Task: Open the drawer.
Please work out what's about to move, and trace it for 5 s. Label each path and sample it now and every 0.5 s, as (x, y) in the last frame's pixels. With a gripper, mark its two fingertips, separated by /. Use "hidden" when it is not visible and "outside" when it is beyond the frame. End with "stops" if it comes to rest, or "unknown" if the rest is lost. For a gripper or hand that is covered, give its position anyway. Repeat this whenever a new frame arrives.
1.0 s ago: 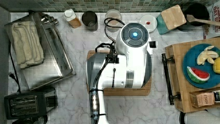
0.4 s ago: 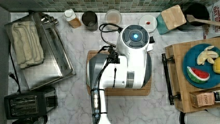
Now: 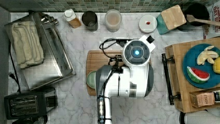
wooden drawer with black handle: (195, 77) (195, 77) (195, 77) (195, 77) (195, 77) (195, 77) (195, 77) (195, 77) (195, 77) (189, 78) (168, 81)
gripper: (140, 59)/(123, 58) (152, 66)/(136, 70) (170, 62)/(153, 64) (171, 67)/(155, 70) (172, 70)/(157, 74) (171, 77)/(156, 79) (170, 76)/(156, 78) (170, 78)/(156, 79) (170, 78)/(156, 79) (164, 79)/(150, 79) (140, 81)/(126, 82)

